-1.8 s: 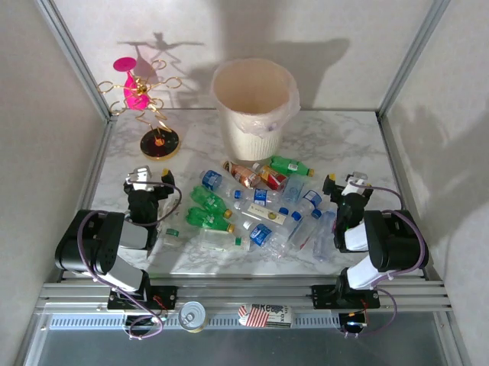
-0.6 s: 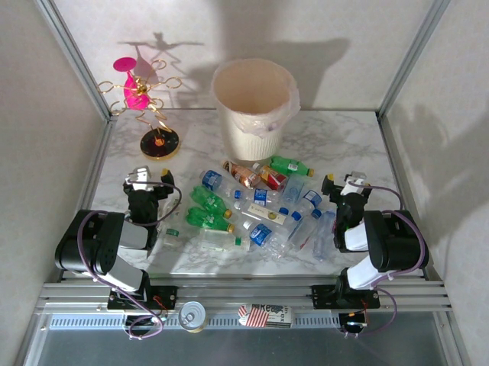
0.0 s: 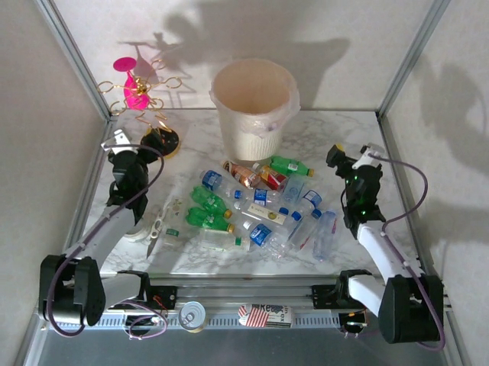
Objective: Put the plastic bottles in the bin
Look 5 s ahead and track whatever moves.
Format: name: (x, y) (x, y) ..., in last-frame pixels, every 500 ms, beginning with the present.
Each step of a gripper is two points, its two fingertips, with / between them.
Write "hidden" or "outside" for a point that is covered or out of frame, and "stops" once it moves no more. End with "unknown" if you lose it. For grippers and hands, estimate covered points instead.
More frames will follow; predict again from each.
clear bottle with white cap: (325, 236) (325, 236) (325, 236) (322, 237) (327, 210) (297, 135) (268, 77) (249, 87) hidden hidden hidden
robot's left gripper: (124, 144)/(149, 131) (174, 189)/(191, 177) (183, 196)/(200, 183) (186, 192)/(203, 179) (180, 191)/(197, 177) (172, 193)/(188, 177) (165, 204)/(181, 189) (162, 210)/(179, 195) (162, 212)/(180, 197) (159, 203)/(180, 189) (162, 205)/(186, 194)
robot's right gripper: (339, 146)/(364, 156) (326, 185)/(344, 196) (323, 210)/(339, 221) (324, 224)/(337, 234) (328, 199)/(338, 206) (302, 105)/(312, 110) (262, 65)/(271, 68) (241, 75)/(257, 79) (246, 68)/(266, 72) (262, 113)/(287, 114) (276, 157)/(301, 161)

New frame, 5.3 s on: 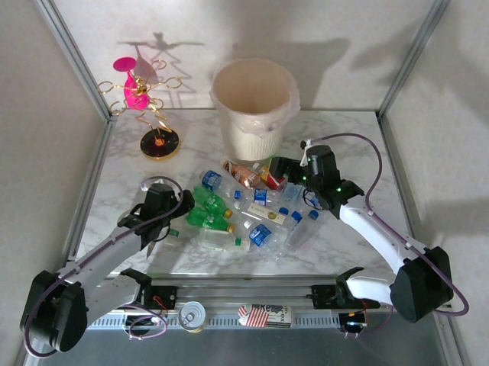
clear bottle with green neck label: (175, 220) (175, 220) (177, 220) (176, 205) (183, 177) (224, 112) (254, 66) (254, 86) hidden hidden hidden
robot's left gripper: (163, 206)/(186, 196) (165, 212)/(187, 204) (165, 211)/(184, 203) (165, 205)/(178, 200) (170, 163)/(181, 158) (220, 85)/(231, 81) (249, 44)/(264, 41) (248, 67)/(263, 65) (244, 68)/(271, 65) (235, 77)/(266, 80) (204, 169)/(226, 166)
robot's right gripper: (274, 163)/(298, 168) (271, 166)/(295, 170) (272, 166)/(295, 170) (273, 164)/(297, 168) (271, 187)/(291, 191) (268, 189)/(287, 191) (271, 189)/(290, 190) (274, 191)/(294, 194) (277, 192)/(298, 196) (289, 200)/(312, 209) (292, 216)/(315, 228)

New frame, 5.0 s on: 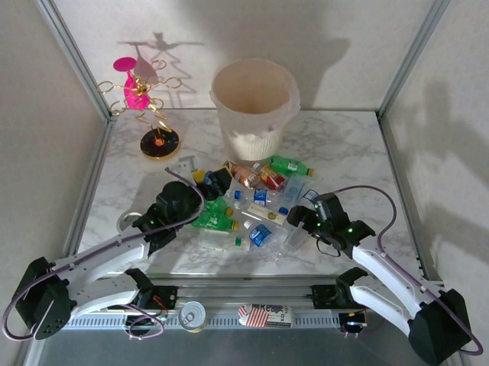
clear bottle with blue cap: (301, 232) (301, 232) (300, 233) (301, 234) (304, 233) (307, 203) (296, 152) (270, 100) (254, 85) (251, 105) (253, 105)
robot's left gripper: (204, 171)/(226, 167) (192, 186)/(210, 177) (190, 186)/(207, 175) (191, 187)/(207, 176) (190, 187)/(207, 175) (190, 188)/(207, 176) (188, 189)/(206, 177) (181, 195)/(197, 183) (169, 200)/(184, 187) (164, 203)/(179, 190) (172, 208)/(190, 195)
robot's right gripper: (292, 217)/(314, 229) (288, 225)/(308, 238) (291, 225)/(308, 236) (293, 231)/(310, 241) (296, 233)/(309, 240) (299, 210)/(311, 215) (293, 137)/(306, 140) (264, 80)/(278, 81) (238, 84)/(254, 85) (233, 82)/(258, 82) (255, 95)/(283, 93)

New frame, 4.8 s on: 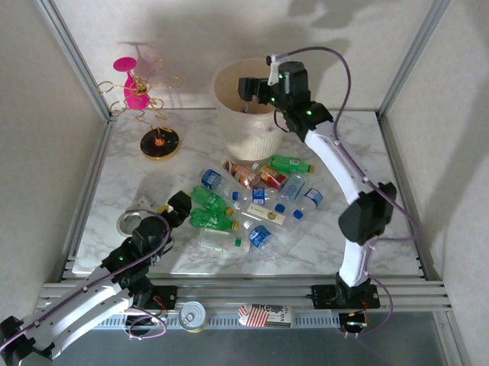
green bottle with yellow cap: (212, 220) (212, 220) (212, 220) (213, 221) (213, 221) (213, 219) (211, 214) (209, 202) (210, 167) (226, 102) (253, 83)
robot's left gripper: (166, 205)/(183, 191) (182, 214)/(201, 201) (190, 224)/(207, 207) (192, 224)/(206, 206) (194, 224)/(207, 208) (196, 221)/(206, 207) (195, 217)/(203, 204) (191, 205)/(197, 193) (190, 166)/(197, 154) (207, 95)/(217, 85) (238, 70)/(250, 61)
robot's right gripper: (243, 82)/(270, 81) (268, 133)/(295, 132) (283, 161)/(309, 162) (286, 166)/(313, 168) (290, 172)/(317, 173) (292, 173)/(319, 175) stops

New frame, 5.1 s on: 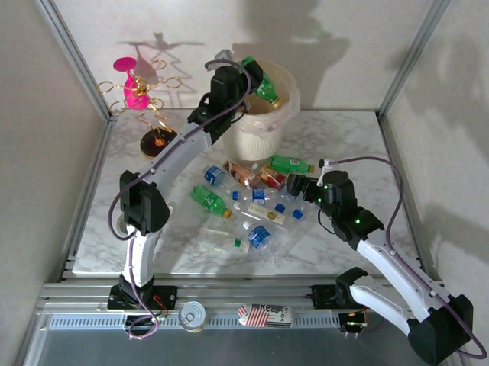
green bottle with yellow cap: (259, 82) (258, 105) hidden hidden hidden hidden hidden hidden hidden hidden hidden
blue-label bottle with blue cap: (311, 201) (311, 201) (311, 201) (311, 201) (312, 200) (313, 200) (315, 200) (318, 199) (317, 181) (303, 122) (277, 86)
robot's left gripper: (243, 73)/(255, 65) (240, 80)/(262, 68) (231, 83)/(255, 73) (195, 154)/(214, 144) (184, 195)/(198, 179) (187, 193)/(200, 177) (193, 190)/(207, 175) (195, 190)/(209, 174) (196, 189)/(211, 174) (185, 192)/(198, 177) (174, 199)/(186, 183)
robot's right gripper: (292, 176)/(318, 179) (295, 178)/(321, 181) (292, 183)/(318, 188) (299, 186)/(324, 194) (303, 184)/(326, 194) (303, 192)/(324, 203) (306, 197)/(323, 207) (310, 197)/(322, 204) (306, 177)/(318, 182) (295, 119)/(307, 120) (260, 87)/(273, 88)

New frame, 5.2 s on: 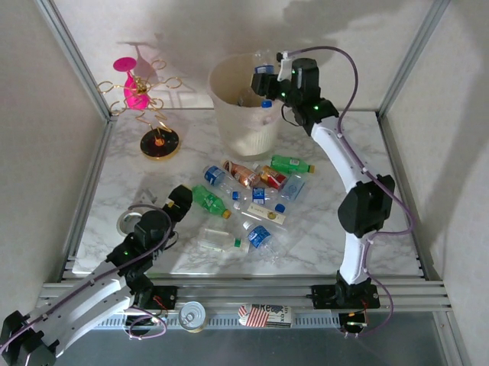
green bottle with yellow cap: (209, 201) (209, 201) (209, 201) (209, 201) (209, 201) (209, 201) (209, 202) (208, 203) (208, 204) (206, 164) (205, 124)
robot's left gripper: (172, 202)/(185, 186) (171, 203)/(184, 188) (171, 204)/(184, 188) (174, 207)/(188, 191) (184, 207)/(202, 191) (196, 204)/(216, 188) (199, 208)/(219, 192) (199, 208)/(216, 195) (201, 206)/(215, 196) (197, 186)/(210, 176) (199, 127)/(214, 117)
robot's right gripper: (254, 79)/(268, 79) (250, 79)/(264, 79) (242, 81)/(264, 81) (249, 84)/(275, 81) (274, 139)/(299, 138) (281, 168)/(306, 170) (284, 168)/(309, 170) (286, 168)/(311, 170) (288, 167)/(313, 169) (286, 167)/(312, 169) (284, 169)/(308, 172)

